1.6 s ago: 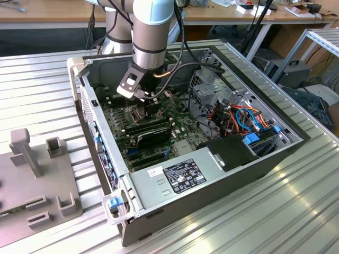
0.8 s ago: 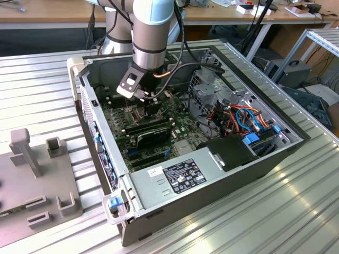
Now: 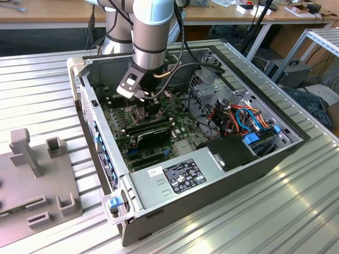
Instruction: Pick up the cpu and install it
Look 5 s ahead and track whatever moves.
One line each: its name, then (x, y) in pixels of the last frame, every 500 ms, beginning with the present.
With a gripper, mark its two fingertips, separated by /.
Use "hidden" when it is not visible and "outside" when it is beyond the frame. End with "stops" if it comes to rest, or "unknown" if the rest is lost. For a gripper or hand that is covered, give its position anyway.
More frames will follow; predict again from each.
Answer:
gripper: (148, 118)/(141, 106) (148, 116)/(141, 105) (148, 115)/(141, 103) (148, 115)/(141, 104) (144, 111)/(144, 111) (144, 111)/(144, 111) (144, 112)/(144, 111) (144, 111)/(144, 111) (145, 109)/(145, 108) (145, 108)/(145, 107) (146, 104)/(146, 104)

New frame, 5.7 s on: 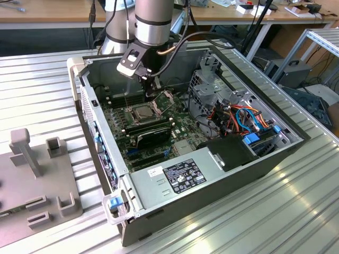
gripper: (147, 100)/(147, 100) (147, 100)/(147, 100) (147, 100)/(147, 100) (148, 97)/(148, 97) (148, 95)/(148, 94) (148, 94)/(148, 94) (152, 94)/(152, 94) (158, 92)/(158, 92) (166, 91)/(165, 91) (173, 89)/(173, 89) (178, 88)/(178, 88)

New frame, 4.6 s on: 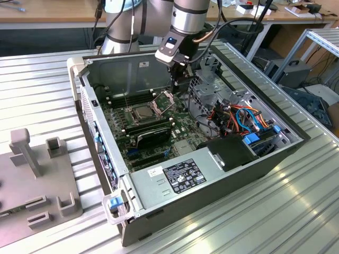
gripper: (175, 89)/(175, 89) (179, 88)/(179, 88) (180, 90)/(180, 90) (179, 94)/(179, 93) (178, 95)/(178, 95) (178, 95)/(178, 95) stops

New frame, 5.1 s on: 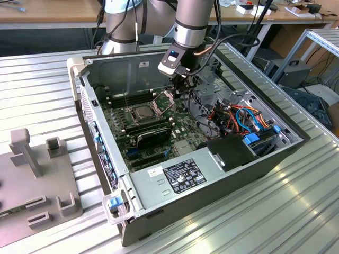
metal CPU socket retention frame: (163, 103) (163, 102) (162, 102) (161, 102) (160, 102) (159, 102) (158, 102) (157, 102) (155, 102) (148, 108) (144, 111)
gripper: (176, 97)/(176, 97) (176, 97)/(176, 97) (174, 97)/(174, 97) (172, 97)/(171, 97) (171, 97)/(171, 97) (169, 98)/(168, 98) (167, 98)/(167, 98) (165, 99)/(165, 99) (161, 100)/(161, 100) (157, 101)/(157, 101) (157, 101)/(157, 101)

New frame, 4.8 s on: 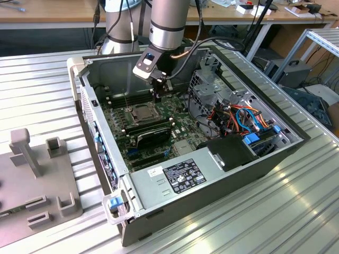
gripper: (157, 101)/(157, 101) (156, 101)/(156, 101) (154, 102)/(154, 102) (151, 103)/(151, 103) (150, 103)/(150, 103) (150, 103)/(150, 103) (150, 103)/(150, 103) (150, 103)/(150, 103) (150, 103)/(150, 103) (146, 104)/(146, 104) (138, 110)/(138, 110)

